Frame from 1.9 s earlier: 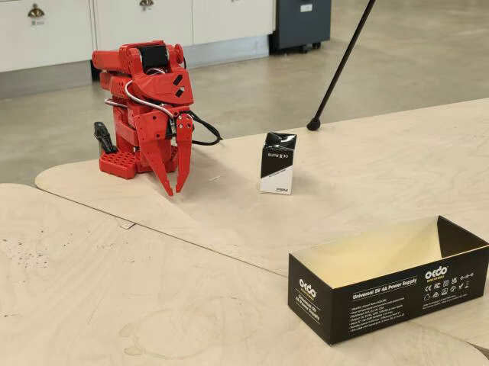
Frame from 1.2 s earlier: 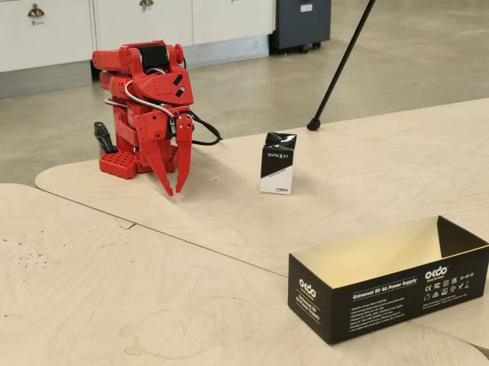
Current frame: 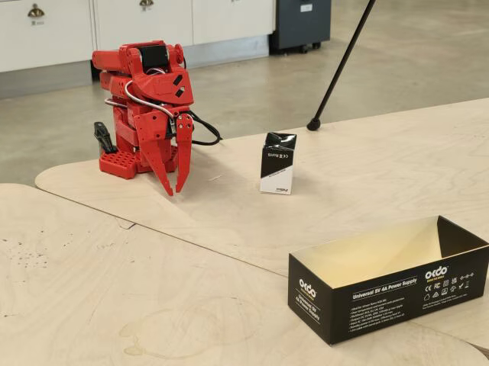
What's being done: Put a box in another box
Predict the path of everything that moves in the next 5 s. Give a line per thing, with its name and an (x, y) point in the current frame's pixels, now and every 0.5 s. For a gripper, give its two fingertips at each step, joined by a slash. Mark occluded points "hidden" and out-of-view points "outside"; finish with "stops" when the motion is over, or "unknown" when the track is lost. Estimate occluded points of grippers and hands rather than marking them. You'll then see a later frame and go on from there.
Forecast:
small black and white box: (278, 163) (278, 163) (278, 163) (278, 163) (278, 163) (278, 163) (278, 163) (278, 163) (278, 163) (278, 163) (267, 163)
red robot gripper: (171, 195)/(178, 191) (171, 195)/(178, 191) (171, 195)/(178, 191) (172, 188)/(189, 182) (173, 181)/(200, 172) (179, 153)/(218, 143) (217, 113)/(268, 101) (243, 113)/(300, 104) (248, 136)/(307, 131) (253, 154)/(313, 151) (251, 171)/(286, 171)

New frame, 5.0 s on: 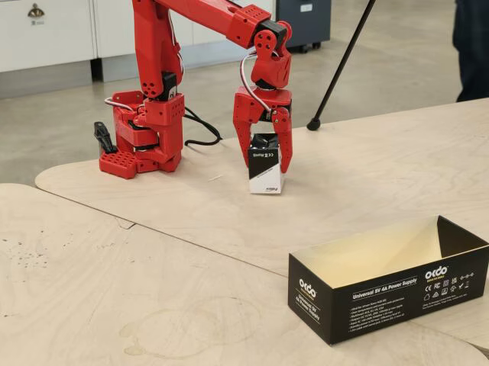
small black and white box: (266, 163) (285, 139) (339, 143) (371, 161) (372, 199) (385, 249) (387, 255) stops
red robot gripper: (251, 172)/(283, 172) (265, 148)/(304, 143) (317, 155)/(357, 144) (345, 172)/(389, 157) (342, 208)/(392, 195) (342, 220)/(396, 192) (241, 147)/(279, 135) (179, 166)/(191, 163) (171, 183)/(178, 180) (165, 193)/(172, 189) (164, 194)/(171, 191)

